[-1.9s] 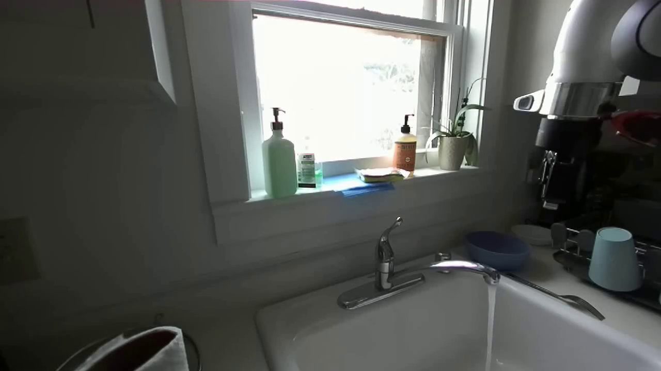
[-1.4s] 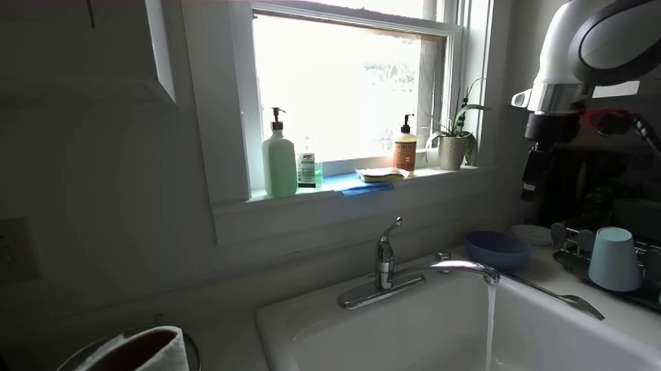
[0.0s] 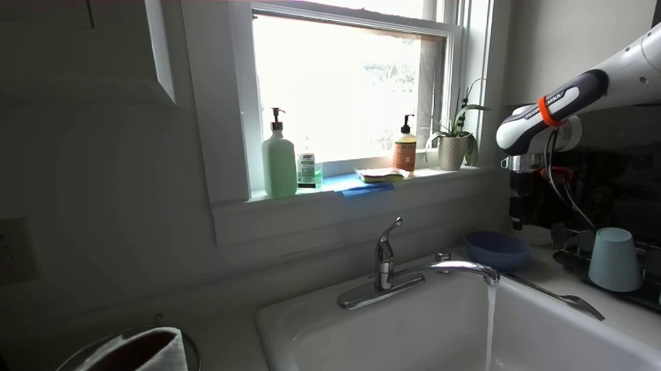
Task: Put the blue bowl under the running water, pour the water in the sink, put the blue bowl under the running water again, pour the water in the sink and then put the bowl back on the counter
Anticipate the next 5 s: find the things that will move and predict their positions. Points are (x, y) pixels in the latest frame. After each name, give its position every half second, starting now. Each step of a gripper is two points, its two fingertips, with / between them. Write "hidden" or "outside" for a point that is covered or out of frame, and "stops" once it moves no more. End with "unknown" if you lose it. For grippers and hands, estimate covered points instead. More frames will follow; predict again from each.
blue bowl: (498, 250) (496, 251) (499, 251) (498, 248) (493, 241) (516, 244) (530, 257) (536, 276) (538, 304) (531, 297) (524, 289)
gripper: (530, 223)/(519, 230) (517, 242)/(511, 246) (511, 247)/(510, 248) (507, 240)/(507, 240) (500, 229)/(499, 229) (521, 232)/(521, 232) (526, 235)/(526, 235) (534, 261)/(534, 261) (532, 283)/(532, 284) (522, 284)/(522, 284) (512, 267)/(512, 268)

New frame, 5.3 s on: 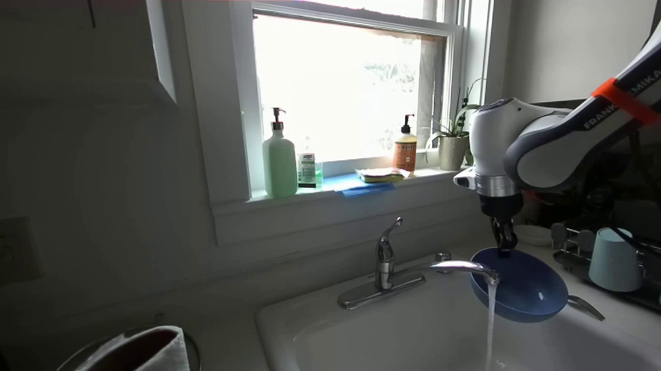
blue bowl: (519, 284) (500, 257) (481, 230) (464, 204) (466, 209) (474, 210) (487, 222) (507, 243) (521, 262) (522, 274) (523, 285)
gripper: (503, 255)/(503, 256) (483, 229)/(484, 230) (466, 196)/(467, 198) (457, 171)/(457, 173) (463, 175)/(463, 177) (471, 175)/(471, 177) (485, 188)/(485, 189) (510, 211)/(510, 213) (518, 231)/(518, 232) (526, 250)/(525, 252) (524, 261)/(524, 262)

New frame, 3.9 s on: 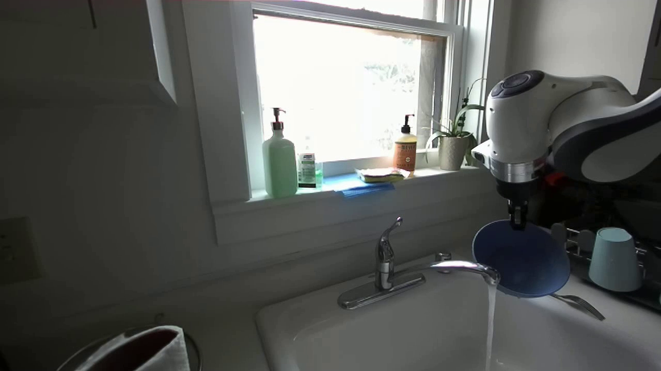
blue bowl: (521, 259) (522, 270) (523, 282) (522, 289) (514, 276) (506, 263) (497, 250) (492, 237) (490, 228) (485, 221) (483, 217)
gripper: (517, 226)/(517, 227) (524, 246)/(524, 247) (525, 259)/(525, 260) (523, 263)/(523, 264) (522, 261)/(522, 262) (506, 237)/(506, 239) (484, 217)/(485, 218) (480, 202)/(480, 203) (482, 192)/(483, 193) (479, 184)/(479, 186) (476, 182)/(476, 183)

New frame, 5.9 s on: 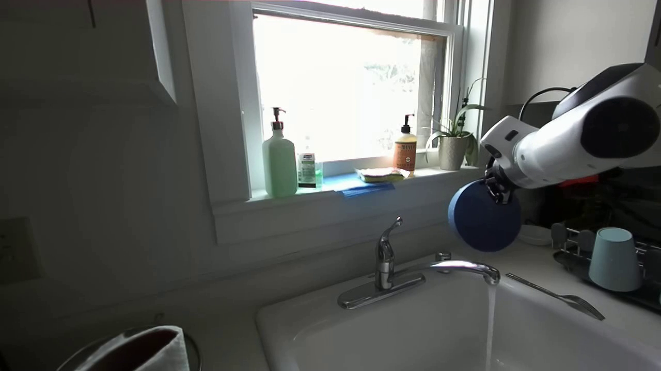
blue bowl: (484, 215) (490, 221) (494, 226) (496, 229) (498, 231) (502, 231) (509, 232) (509, 236) (503, 243) (501, 250) (501, 250)
gripper: (481, 181)/(481, 183) (488, 189)/(488, 191) (497, 202)/(497, 203) (504, 208)/(504, 209) (509, 213)/(508, 213) (517, 216)/(516, 216) (528, 218)/(527, 219) (525, 223)/(524, 223) (520, 228)/(519, 229) (521, 224)/(512, 230) (514, 213)/(498, 223)

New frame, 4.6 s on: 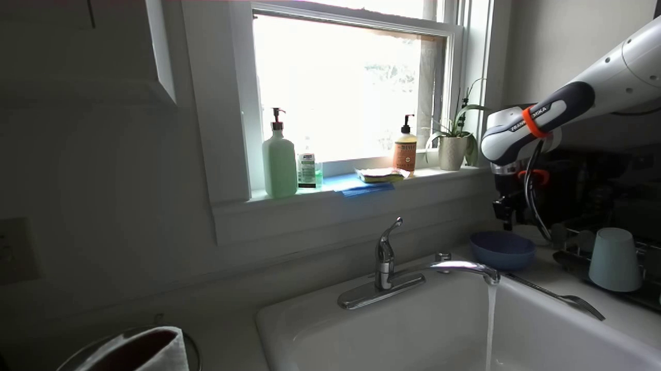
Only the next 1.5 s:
gripper: (521, 223)/(509, 230) (513, 211)/(496, 221) (519, 194)/(504, 204) (535, 168)/(522, 176)

